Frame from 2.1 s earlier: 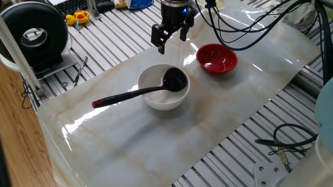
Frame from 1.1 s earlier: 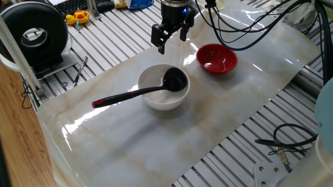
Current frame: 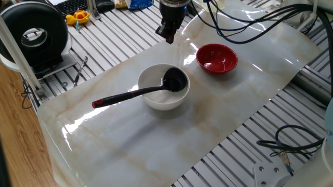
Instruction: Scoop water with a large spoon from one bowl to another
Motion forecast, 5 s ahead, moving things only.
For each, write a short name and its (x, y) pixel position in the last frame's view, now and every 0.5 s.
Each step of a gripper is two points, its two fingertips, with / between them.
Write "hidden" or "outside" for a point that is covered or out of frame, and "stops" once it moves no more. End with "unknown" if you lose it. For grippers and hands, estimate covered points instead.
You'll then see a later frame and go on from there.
gripper: (168, 43)/(168, 42) (169, 40)/(170, 40) (164, 42)/(164, 42) (164, 48)/(166, 42) (164, 49)/(165, 42) (151, 59)/(152, 52) (151, 67)/(151, 56) (143, 79)/(143, 68) (139, 88)/(138, 76) (135, 91)/(134, 79) (135, 90)/(134, 78)

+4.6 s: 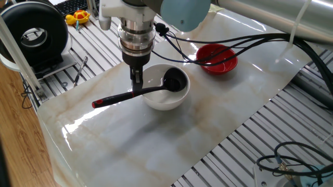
gripper: (135, 91)/(134, 80) (135, 90)/(133, 78) (134, 89)/(133, 76) (135, 90)/(133, 77) (132, 93)/(130, 80) (130, 96)/(129, 83) (127, 101)/(125, 88) (126, 101)/(123, 88) (123, 101)/(119, 88) (122, 102)/(118, 89) (123, 103)/(118, 91)

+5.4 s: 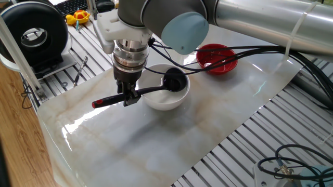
black ladle with red accents: (144, 90) (144, 90) (144, 91) (144, 92) (139, 91) (135, 88) (131, 86) (128, 83) stops
gripper: (126, 105)/(120, 93) (127, 106)/(122, 95) (125, 105)/(122, 98) (123, 101)/(123, 101) (118, 100)/(118, 100) (112, 97)/(112, 97) (107, 93)/(107, 93) (105, 90)/(105, 89) (106, 88)/(106, 88) stops

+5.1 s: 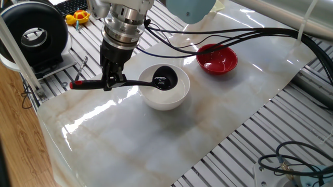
gripper: (106, 86)/(106, 86) (104, 86)/(104, 86) (103, 86)/(103, 86) (103, 86)/(102, 86) (103, 86)/(103, 85) (105, 84)/(105, 84) (107, 83)/(106, 83) (106, 82)/(106, 82) (105, 82)/(105, 82) (107, 81)/(106, 80) (109, 80)/(109, 80)

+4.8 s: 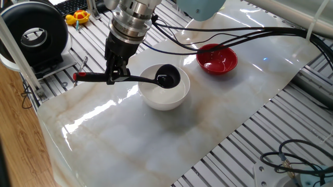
black ladle with red accents: (131, 77) (132, 77) (134, 76) (136, 75) (140, 74) (143, 72) (147, 71) (148, 71) (147, 70) (152, 68) (156, 67)
gripper: (108, 80)/(108, 80) (109, 80)/(109, 79) (110, 79)/(110, 79) (113, 78)/(113, 77) (114, 77)/(114, 77) (118, 76)/(118, 75) (124, 74)/(124, 74) (125, 73)/(125, 73) (125, 73)/(125, 72) (131, 71)/(131, 70) (133, 70)/(133, 69)

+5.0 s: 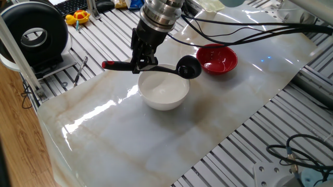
black ladle with red accents: (156, 67) (158, 66) (162, 65) (162, 64) (163, 64) (164, 63) (165, 63) (167, 63) (171, 62) (174, 60) (176, 59)
gripper: (133, 70)/(133, 69) (135, 69)/(134, 68) (140, 68)/(140, 67) (141, 67)/(141, 67) (139, 66)/(139, 65) (140, 65)/(140, 65) (145, 65)/(145, 64) (146, 64)/(146, 64) (147, 63)/(147, 63) (154, 61)/(154, 61) (156, 60)/(155, 60)

